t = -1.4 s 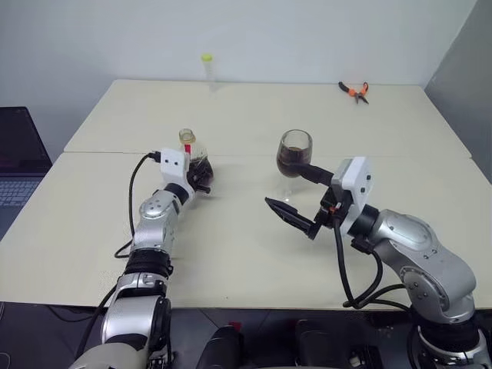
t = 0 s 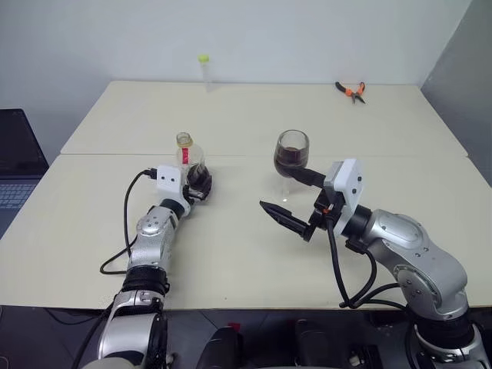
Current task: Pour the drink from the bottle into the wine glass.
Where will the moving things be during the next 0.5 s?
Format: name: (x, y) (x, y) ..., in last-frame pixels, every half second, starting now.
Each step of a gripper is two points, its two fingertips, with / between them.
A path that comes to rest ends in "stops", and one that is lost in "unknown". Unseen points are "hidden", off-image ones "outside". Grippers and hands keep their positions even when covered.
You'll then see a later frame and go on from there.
left gripper: (178, 167)/(211, 173) (159, 180)/(193, 184)
right gripper: (260, 201)/(285, 169) (298, 207)/(327, 189)

